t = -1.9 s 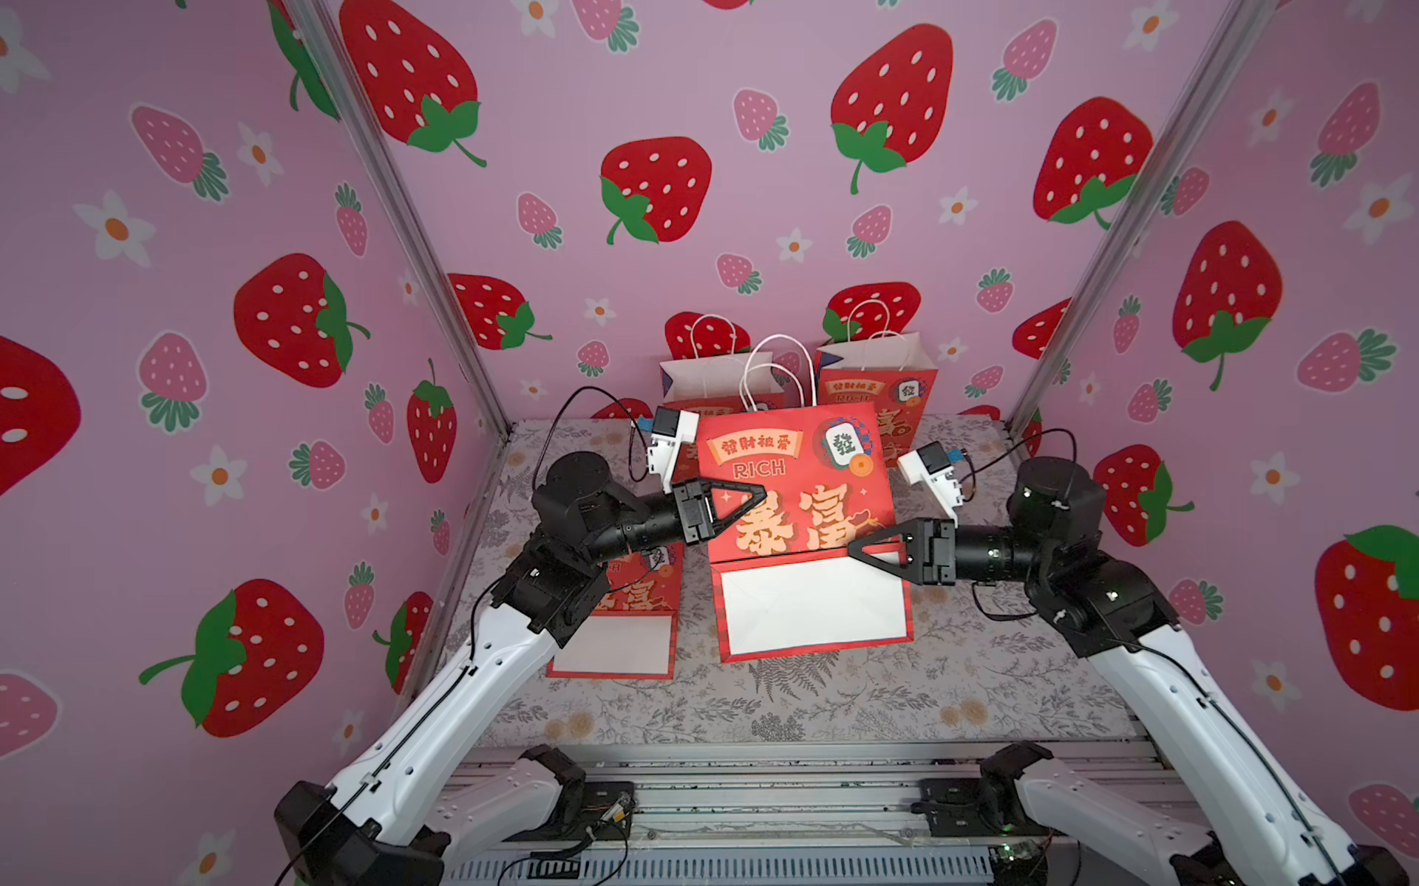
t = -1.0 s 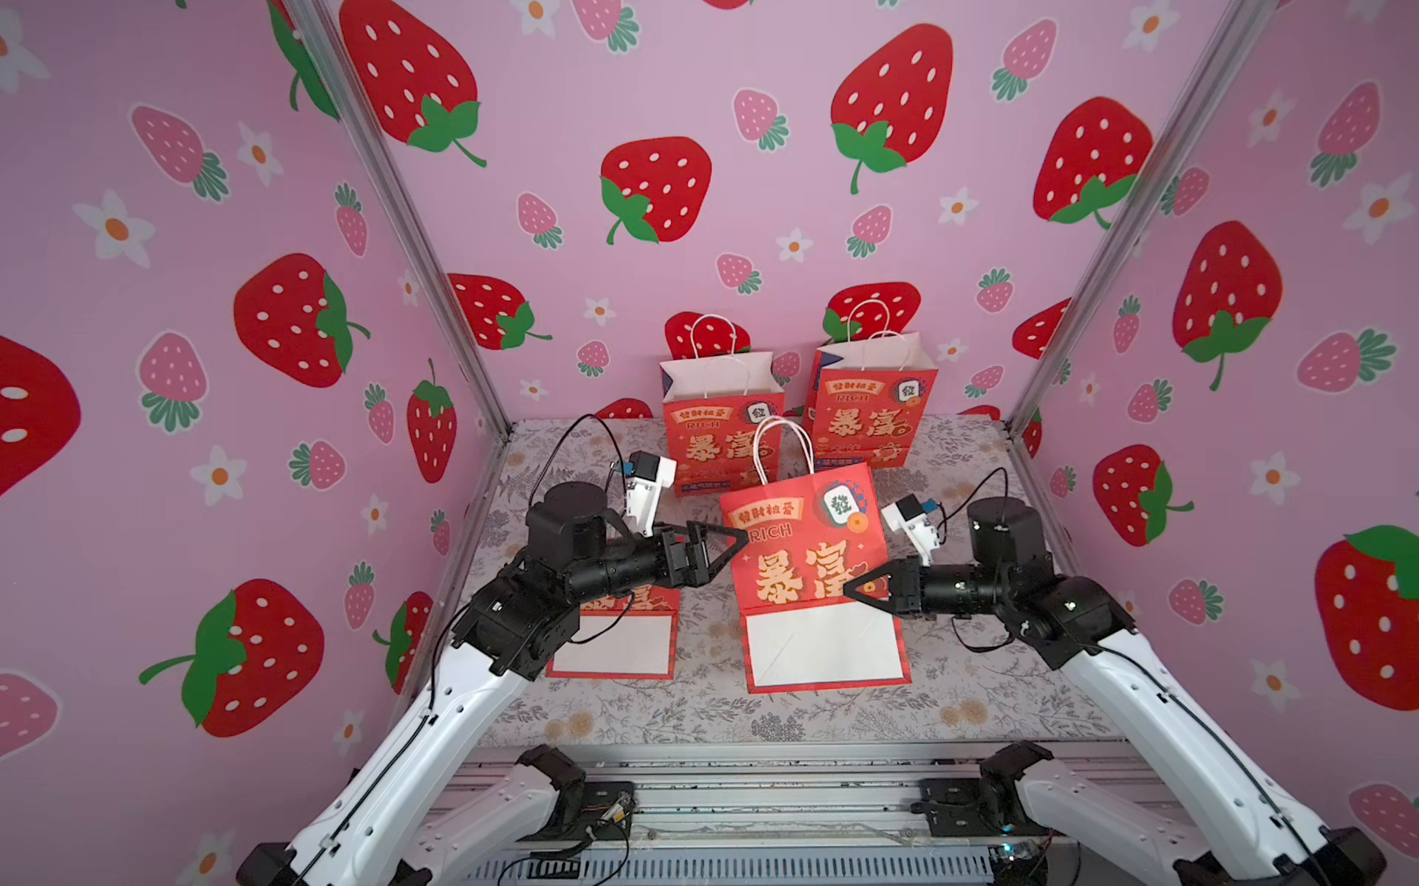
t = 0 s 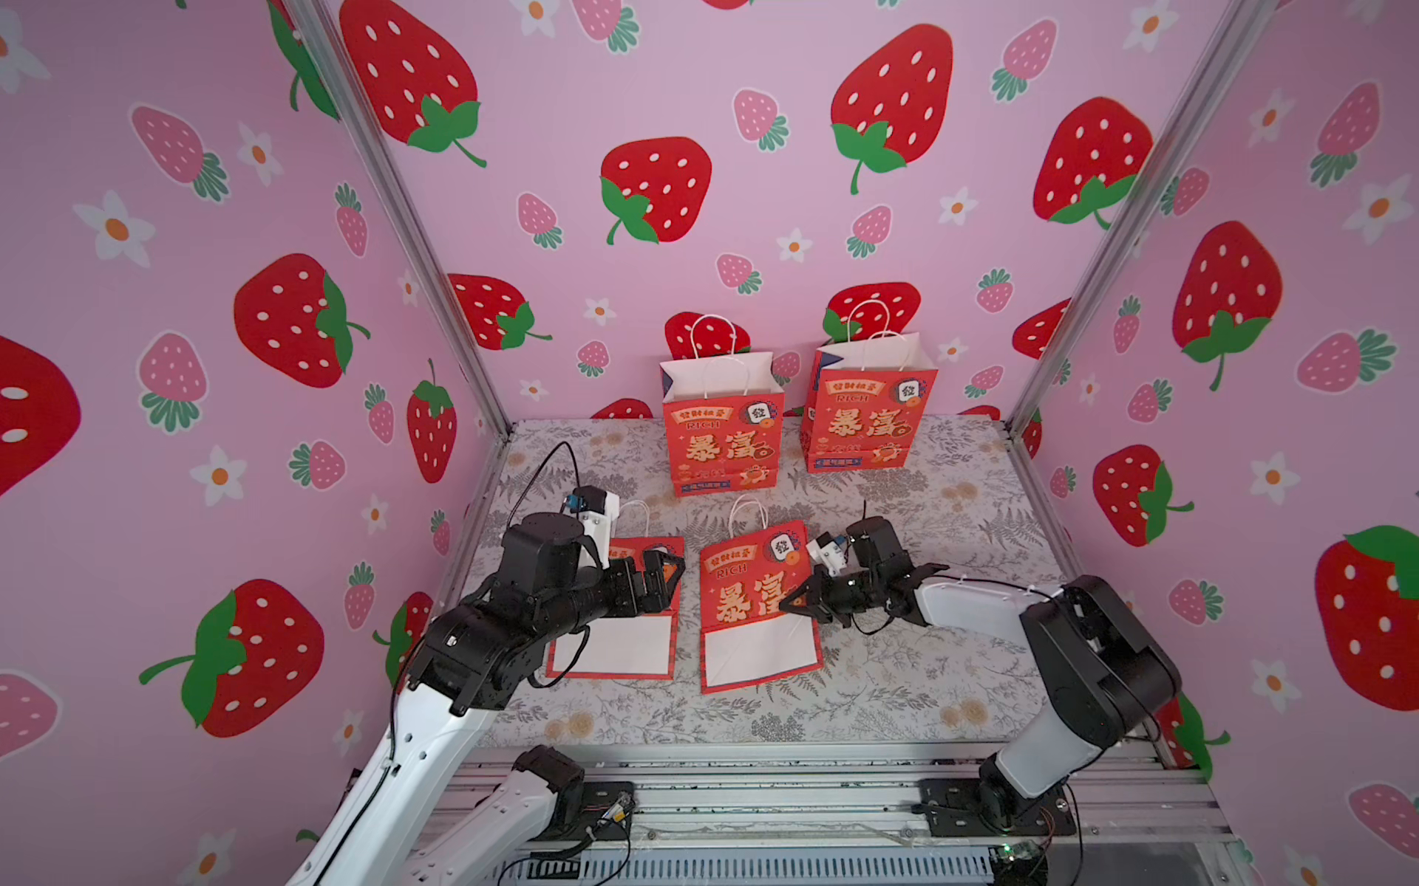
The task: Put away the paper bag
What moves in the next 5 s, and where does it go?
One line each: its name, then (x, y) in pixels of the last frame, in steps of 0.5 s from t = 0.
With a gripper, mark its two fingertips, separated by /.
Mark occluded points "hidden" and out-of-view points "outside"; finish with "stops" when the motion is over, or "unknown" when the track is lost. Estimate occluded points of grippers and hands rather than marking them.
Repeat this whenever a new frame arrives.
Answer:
left gripper: (687, 560)/(676, 558) (687, 560)/(676, 558) (688, 559)/(677, 558) (689, 560)/(678, 558) (689, 568)/(678, 565) (689, 580)/(678, 574) (693, 584)/(684, 578) (710, 588)/(701, 582) (711, 593)/(703, 586) (709, 599)/(701, 593) (701, 590)/(691, 585)
right gripper: (778, 602)/(783, 607) (760, 601)/(765, 605) (752, 601)/(757, 607) (754, 596)/(762, 605) (760, 598)/(769, 605) (772, 594)/(780, 596) (797, 526)/(804, 529) (797, 455)/(804, 461) (786, 419)/(794, 427) (776, 399)/(784, 406) (778, 389)/(783, 391)

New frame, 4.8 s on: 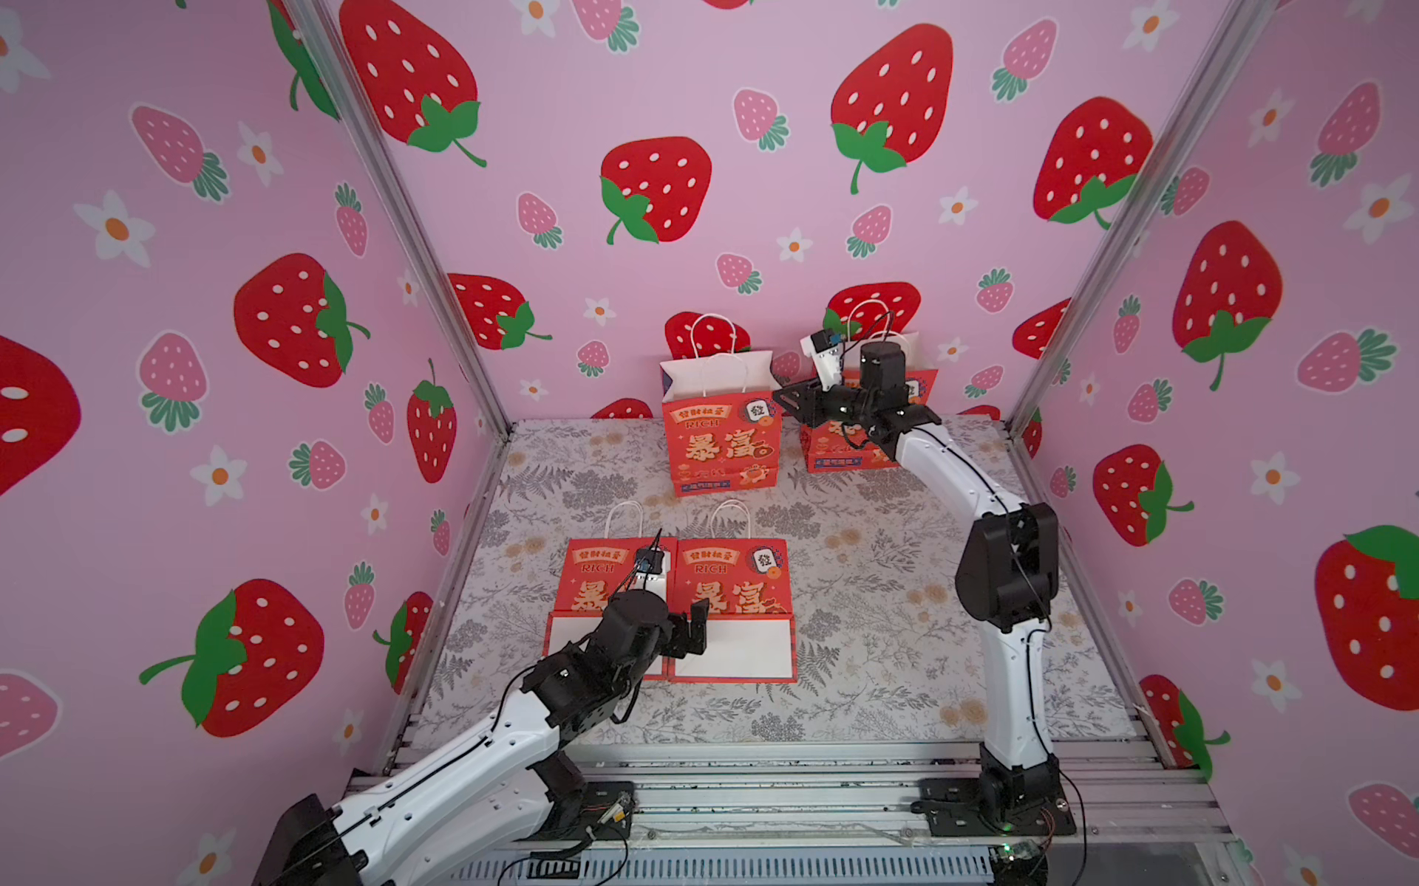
red paper gift bag: (723, 421) (761, 410) (799, 399) (812, 449) (818, 514) (823, 544) (821, 558) (824, 556) (811, 540) (798, 503) (781, 464)
left gripper: (709, 602)/(701, 596) (687, 571)/(675, 570) (665, 540)/(650, 543) (683, 521)/(666, 521) (712, 505)/(692, 498) (739, 504)/(719, 495) (758, 510)/(743, 504) (748, 507)/(742, 504) (734, 501)/(730, 497) (725, 467)/(721, 465) (716, 425)/(712, 423)
right gripper: (772, 394)/(776, 396) (789, 382)/(793, 382) (806, 370)/(810, 368) (833, 410)/(838, 407) (864, 464)/(868, 460) (884, 487)/(888, 482) (891, 493)/(895, 489) (894, 496)/(898, 490) (896, 498)/(904, 487) (911, 527)/(936, 516) (882, 549)/(893, 543)

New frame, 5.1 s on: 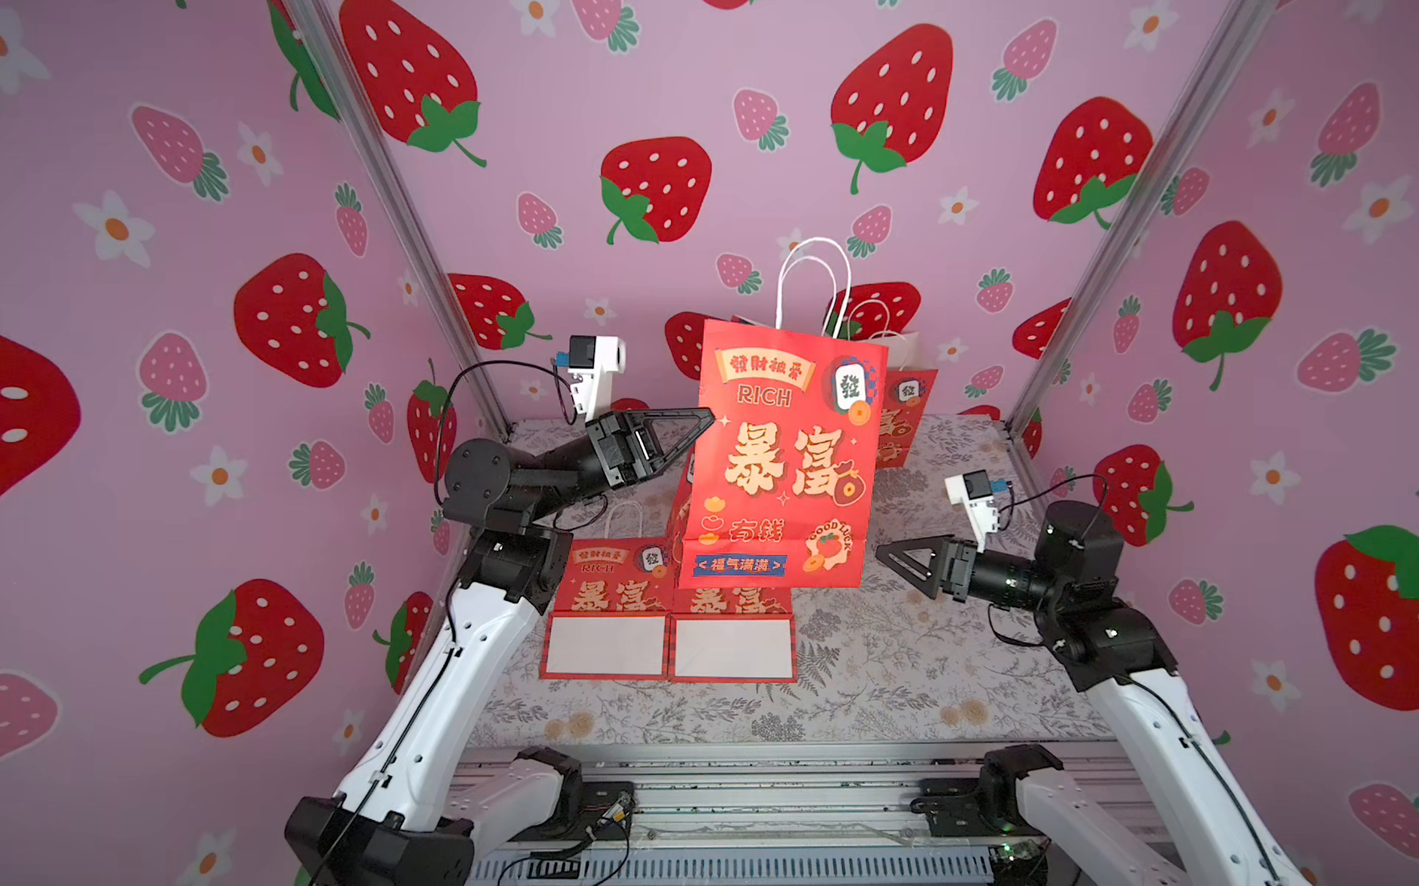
red paper gift bag: (780, 456) (783, 459) (792, 483) (798, 534) (790, 529) (782, 525) (778, 524) (801, 511) (832, 497) stops
left gripper: (716, 416)/(712, 414) (716, 416)/(712, 414) (723, 423)/(718, 421) (718, 450)/(714, 447) (713, 451)/(709, 449) (709, 452)/(705, 450) (707, 453)/(703, 450) (707, 478)/(696, 474) (710, 517)/(690, 509) (731, 565)/(708, 549) (755, 581)/(739, 554)
right gripper: (876, 552)/(885, 545) (851, 538)/(865, 521) (849, 527)/(867, 507) (898, 529)/(900, 487) (871, 502)/(881, 481) (845, 479)/(859, 476) (826, 472)/(836, 475) (840, 454)/(848, 457) (860, 435)/(866, 437) stops

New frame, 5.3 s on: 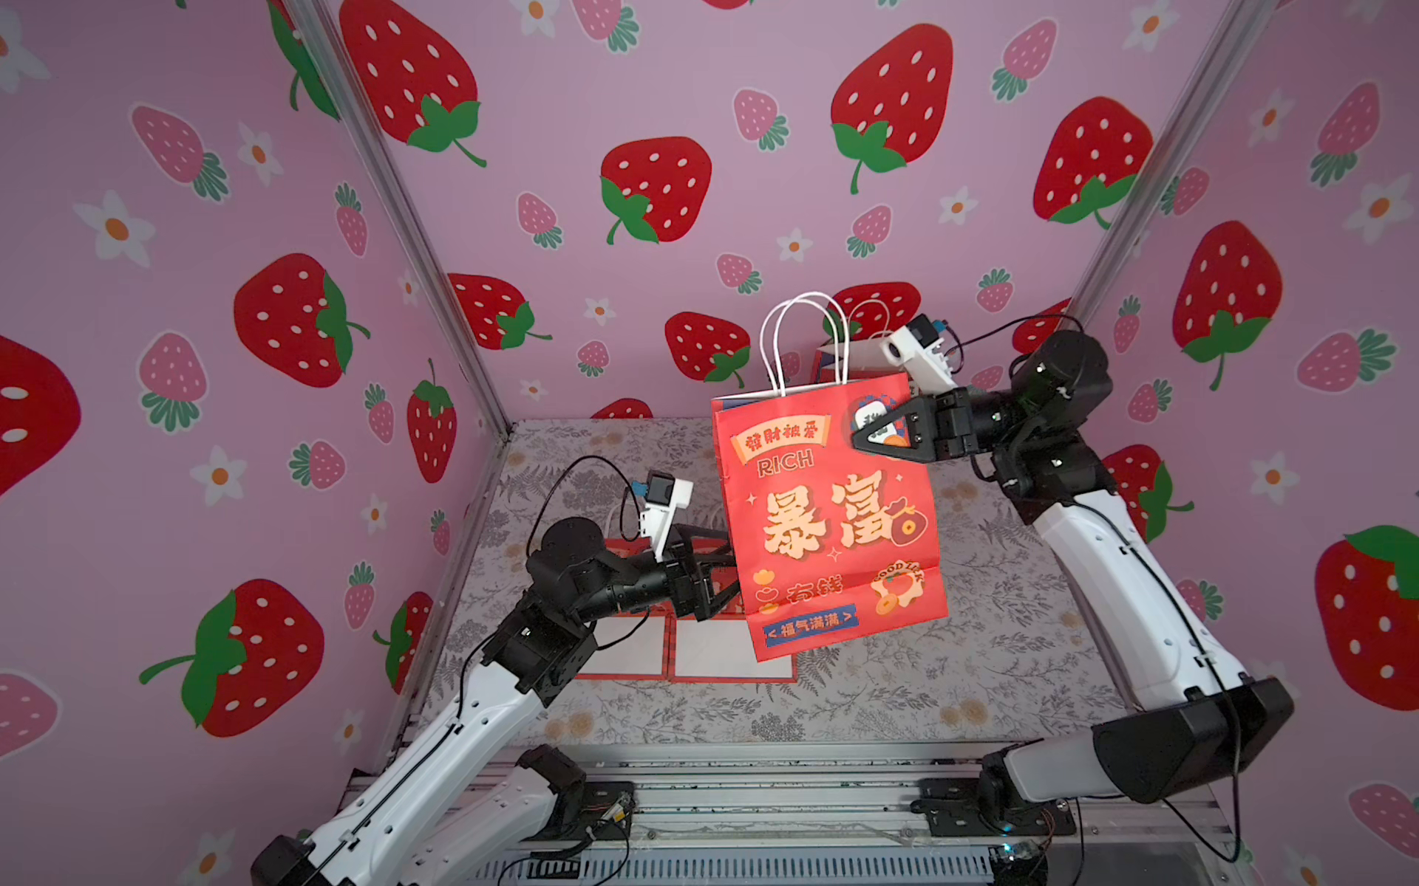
red paper gift bag: (829, 514) (829, 532) (828, 537) stops
left gripper: (754, 569)/(736, 538) (732, 514)/(716, 487) (736, 498)/(721, 476) (754, 479)/(738, 470) (766, 485)/(757, 485) (767, 489)/(758, 489) (774, 487)/(763, 487) (789, 492)/(775, 492) stops
right gripper: (849, 439)/(856, 441) (851, 456)/(858, 459) (849, 462)/(855, 464) (846, 469)/(853, 471) (846, 473)/(852, 476) (856, 472)/(860, 474) (855, 471)/(860, 473) (855, 470)/(861, 473) (860, 472)/(864, 474) (868, 476)/(873, 477) (875, 497)/(879, 495)

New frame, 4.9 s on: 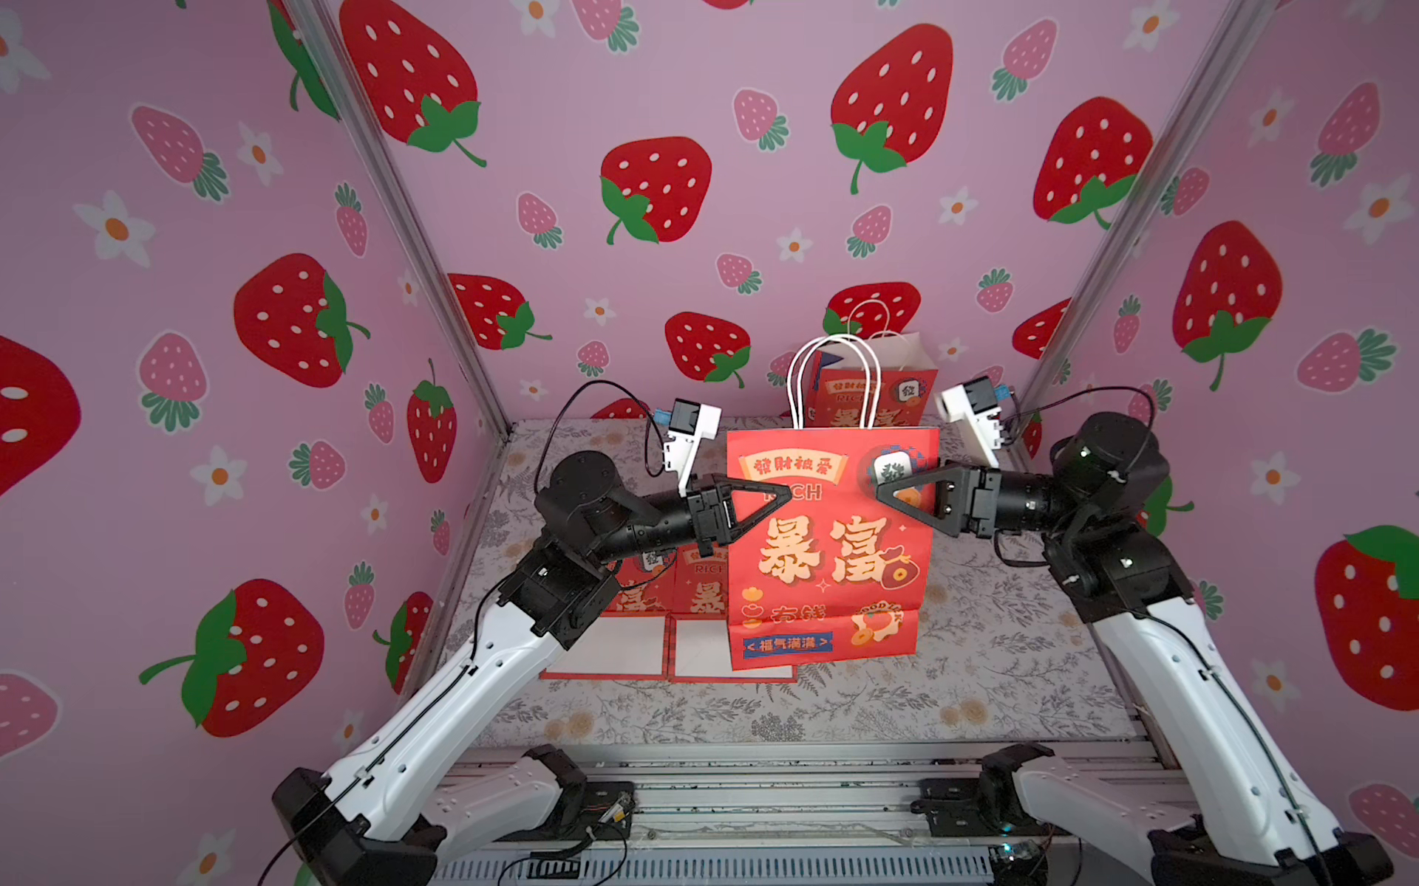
red paper gift bag: (829, 545) (827, 538) (833, 531) (839, 524) (844, 513) (844, 513) (839, 517) stops
left gripper: (792, 494)/(783, 494) (789, 478)/(780, 481) (785, 493)/(770, 488) (781, 507)/(760, 495) (748, 523)/(735, 504) (773, 517)/(758, 509) (784, 514)/(774, 514) (783, 514)/(774, 514) (783, 514)/(774, 514) (783, 519)/(774, 519) (784, 535)/(775, 535)
right gripper: (874, 492)/(878, 490) (880, 521)/(882, 516) (881, 507)/(884, 506) (882, 494)/(886, 496) (886, 482)/(891, 484) (885, 479)/(890, 481) (881, 487)/(885, 488) (882, 513)/(885, 509) (876, 523)/(879, 522) stops

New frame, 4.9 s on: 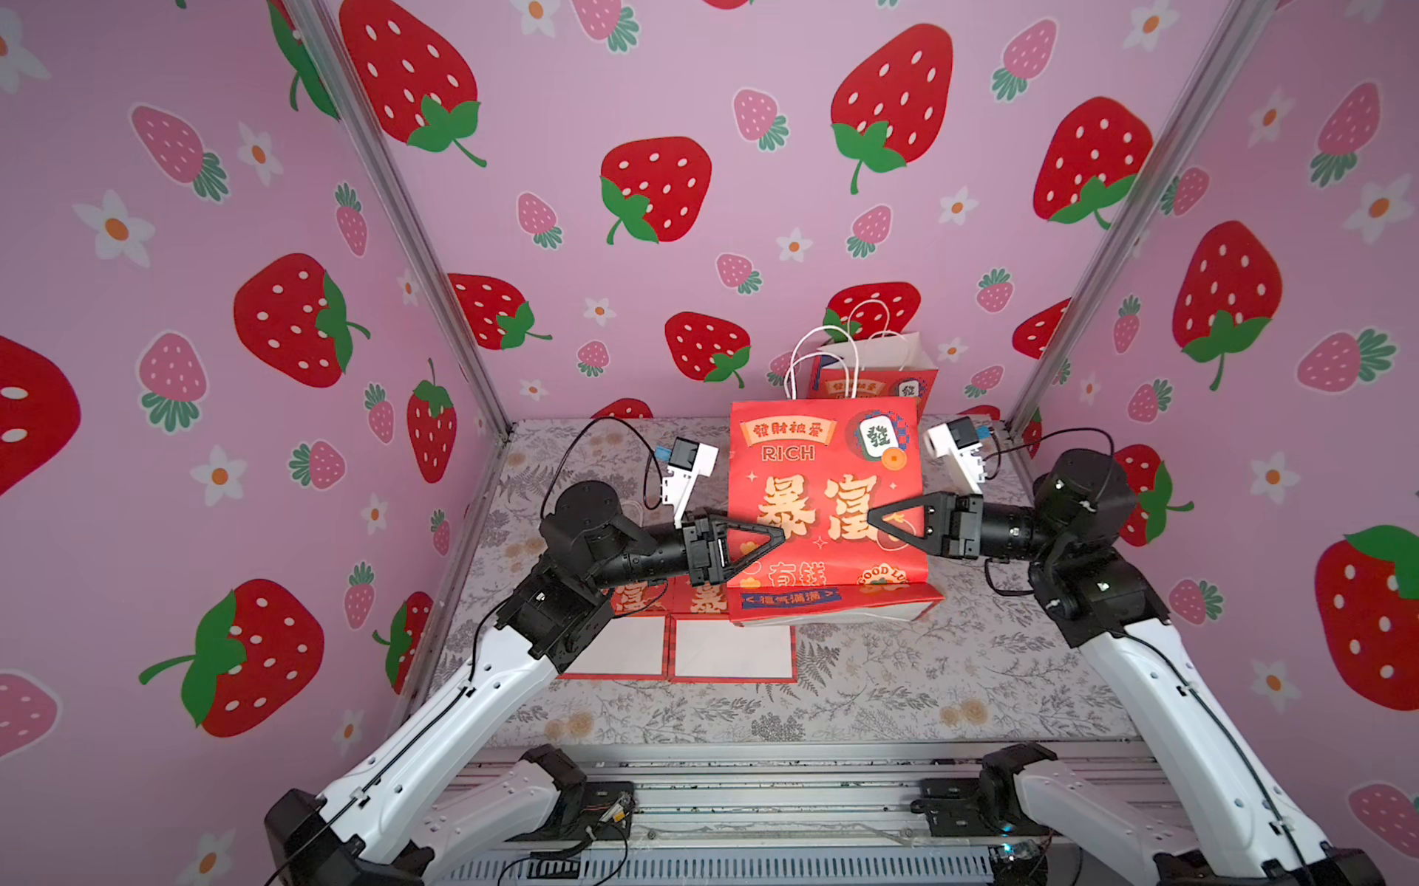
left gripper: (785, 534)/(776, 534) (781, 539)/(772, 539) (776, 541)/(764, 540) (761, 542)/(742, 538) (746, 544)/(720, 535) (745, 539)/(715, 530) (771, 523)/(746, 517) (778, 512)/(765, 512) (780, 513)/(771, 515) (787, 512)/(773, 511) (796, 494)/(785, 496)

